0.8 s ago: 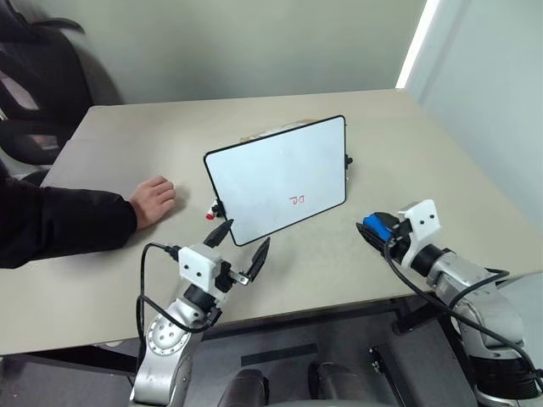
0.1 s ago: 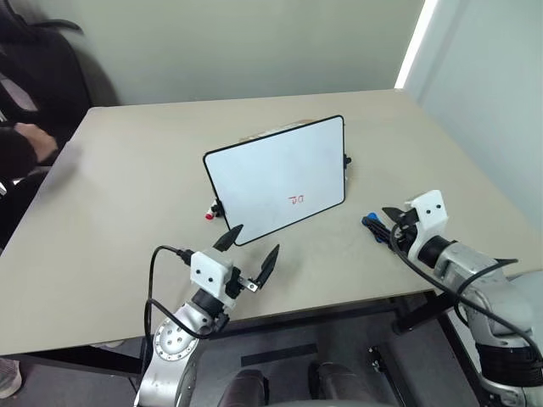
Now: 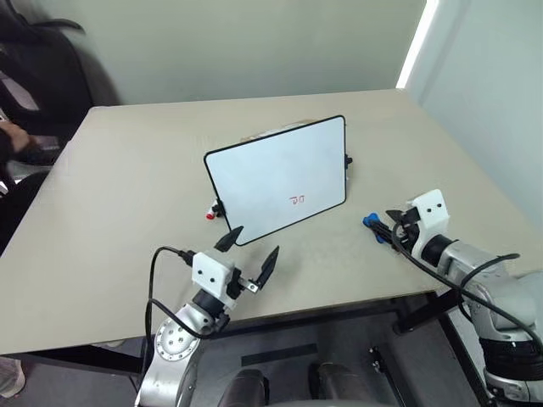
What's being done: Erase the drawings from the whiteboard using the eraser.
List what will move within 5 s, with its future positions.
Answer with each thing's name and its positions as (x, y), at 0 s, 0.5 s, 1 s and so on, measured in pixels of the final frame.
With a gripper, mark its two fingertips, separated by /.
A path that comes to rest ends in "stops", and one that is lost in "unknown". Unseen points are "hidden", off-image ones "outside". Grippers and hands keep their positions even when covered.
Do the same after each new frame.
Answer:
blue eraser: (377, 228) (378, 226) (379, 226) (340, 209) (301, 192) (302, 207) (301, 198) (294, 185) (285, 179) (290, 205) (290, 195)
right gripper: (367, 222)/(385, 211) (362, 230)/(386, 219) (365, 231)/(382, 220) (330, 213)/(343, 203) (294, 194)/(305, 186) (295, 208)/(305, 200) (294, 198)/(304, 190) (288, 184)/(298, 177) (279, 179)/(289, 171) (282, 204)/(293, 197) (283, 195)/(294, 187)

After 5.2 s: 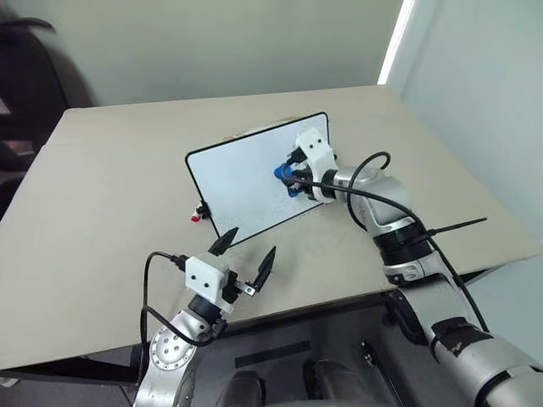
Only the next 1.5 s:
blue eraser: (288, 180) (305, 200) (339, 208) (378, 225)
left gripper: (238, 226)/(276, 246) (239, 225)/(276, 244) (245, 227)/(281, 247) (251, 230)/(286, 249)
right gripper: (282, 181)/(292, 173) (297, 200)/(308, 192) (331, 206)/(344, 200) (369, 222)/(385, 215)

